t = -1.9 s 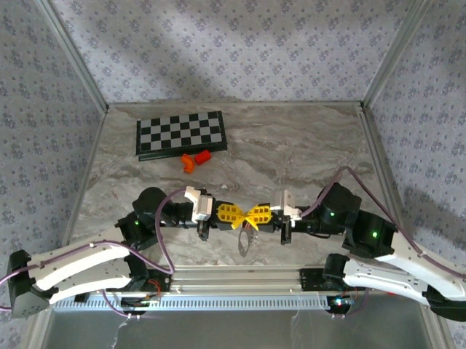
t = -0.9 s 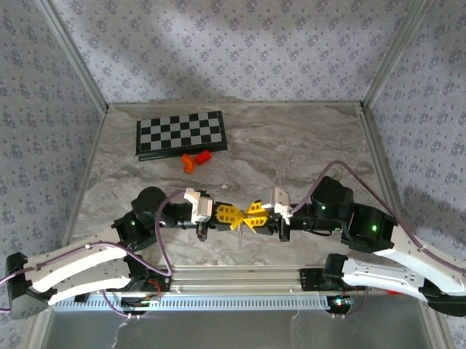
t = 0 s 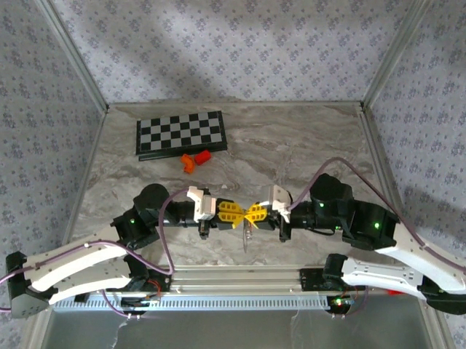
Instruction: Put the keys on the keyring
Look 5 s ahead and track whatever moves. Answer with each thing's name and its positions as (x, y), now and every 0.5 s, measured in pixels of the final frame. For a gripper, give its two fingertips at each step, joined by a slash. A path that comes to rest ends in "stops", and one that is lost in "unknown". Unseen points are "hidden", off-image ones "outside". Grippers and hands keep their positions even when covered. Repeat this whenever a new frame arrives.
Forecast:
large flat metal keyring: (246, 234) (242, 233) (239, 237) (238, 238) (236, 240) (233, 242) (231, 244) (230, 245) (231, 245) (233, 243) (235, 242)
key with red head: (248, 221) (247, 221) (247, 219) (249, 220) (247, 225) (243, 230) (242, 234) (243, 237) (244, 237) (245, 235) (245, 232)
robot's left gripper: (245, 212)/(245, 215) (243, 217)/(243, 217) (242, 217)/(242, 217) (241, 218)/(241, 218) (241, 219)/(241, 219) (240, 221)/(240, 221) stops
robot's right gripper: (244, 216)/(244, 216) (245, 219)/(245, 218) (243, 221)/(243, 214) (245, 225)/(245, 215) (246, 222)/(246, 217) (243, 222)/(243, 221) (238, 224)/(238, 224) (238, 226)/(238, 225) (236, 228)/(236, 228) (247, 233)/(247, 221) (249, 231)/(249, 220)

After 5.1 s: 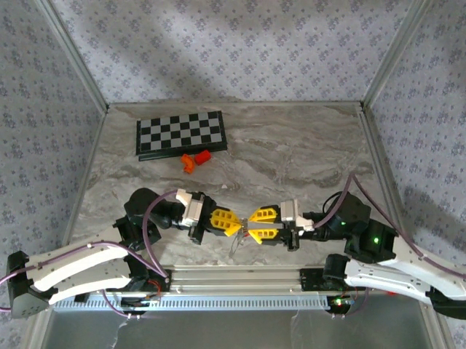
key with red head: (245, 232) (242, 230) (244, 228) (245, 226) (244, 228) (244, 229) (242, 230) (236, 235) (236, 236) (237, 236) (240, 232)
robot's right gripper: (247, 231)/(247, 220) (243, 227)/(243, 220) (243, 221)/(243, 220) (243, 218)/(243, 218) (243, 217)/(243, 217) (242, 219)/(243, 214) (244, 221)/(244, 219) (241, 227)/(242, 223) stops

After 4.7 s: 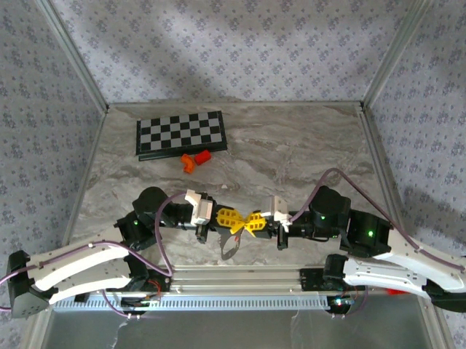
large flat metal keyring: (231, 241) (234, 238) (237, 235) (240, 233) (241, 233) (242, 233) (241, 234) (239, 233) (243, 229) (250, 204) (259, 183)
key with red head: (238, 236) (242, 230) (245, 225) (247, 222) (248, 221) (248, 219) (249, 218) (249, 215) (251, 213) (258, 195) (269, 181)
robot's left gripper: (245, 221)/(245, 221) (244, 220)/(244, 220) (245, 216)/(245, 216) (245, 215)/(245, 215) (245, 215)/(245, 215) (243, 214)/(243, 214) (244, 217)/(244, 217) (244, 217)/(244, 217) (242, 216)/(242, 216) (243, 209)/(245, 217) (235, 198)/(244, 219)
robot's right gripper: (242, 225)/(242, 224) (243, 228)/(244, 221) (247, 228)/(249, 217) (244, 226)/(247, 215) (242, 220)/(243, 215) (244, 219)/(244, 219) (246, 220)/(246, 219) (248, 217)/(248, 216) (250, 215)/(250, 215) (253, 192)/(253, 191) (266, 168)/(266, 168)

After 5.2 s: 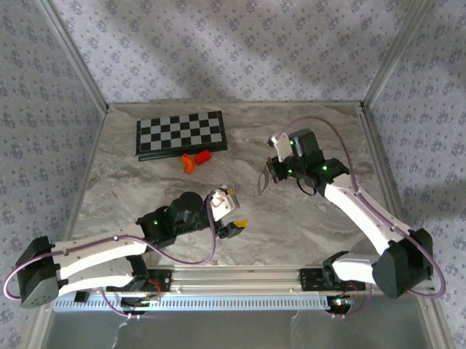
large flat metal keyring: (264, 179) (263, 173) (262, 173) (262, 178) (263, 184) (261, 191) (261, 196) (262, 200) stops
key with red head: (275, 178) (272, 171) (272, 173) (274, 181) (276, 194) (277, 213) (277, 221) (277, 228) stops
robot's left gripper: (235, 198)/(246, 219) (235, 196)/(247, 218) (234, 195)/(247, 217) (234, 194)/(247, 216) (233, 193)/(247, 215) (232, 191)/(246, 213) (227, 188)/(242, 208) (209, 178)/(232, 193) (162, 170)/(191, 172) (127, 180)/(156, 175) (125, 181)/(151, 176)
robot's right gripper: (269, 163)/(269, 163) (267, 156)/(267, 156) (265, 162)/(265, 162) (266, 169)/(266, 169) (270, 182)/(270, 182) (271, 208)/(271, 208) (271, 223)/(271, 223) (273, 219)/(285, 218) (286, 196)/(312, 194) (320, 182)/(349, 188) (322, 186)/(349, 192)

